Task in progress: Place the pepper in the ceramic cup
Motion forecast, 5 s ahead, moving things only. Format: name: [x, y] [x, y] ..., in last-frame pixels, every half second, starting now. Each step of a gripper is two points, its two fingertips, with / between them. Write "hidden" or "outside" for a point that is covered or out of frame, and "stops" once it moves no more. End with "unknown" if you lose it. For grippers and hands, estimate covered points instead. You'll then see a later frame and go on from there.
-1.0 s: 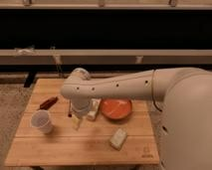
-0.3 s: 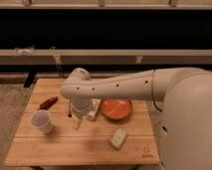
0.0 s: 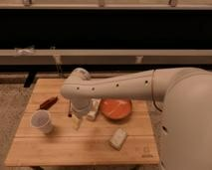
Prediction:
robot's right gripper: [94, 113]/[76, 131] [94, 113]/[76, 131] [94, 113]/[76, 131] [93, 113]/[76, 131] [86, 104]/[71, 123] [74, 95]/[64, 113] [65, 92]/[62, 110] [55, 96]/[54, 113] [49, 97]/[50, 114] [50, 99]/[50, 115] [50, 104]/[51, 111]

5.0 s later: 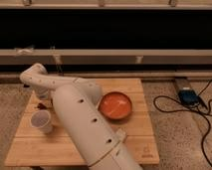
dark red pepper: [47, 105] [45, 103] [44, 98] [43, 96] [38, 103] [36, 108] [34, 114] [34, 118] [40, 119] [40, 120] [40, 122]
robot's right gripper: [50, 104]/[51, 111] [50, 104]/[50, 105] [49, 99]/[49, 100] [48, 98]/[48, 99] [43, 104]/[43, 106] [38, 114]/[38, 115] [39, 115]/[39, 123] [38, 111]/[38, 131] [38, 112]/[37, 133] [38, 112]/[38, 133] [40, 107]/[39, 129]

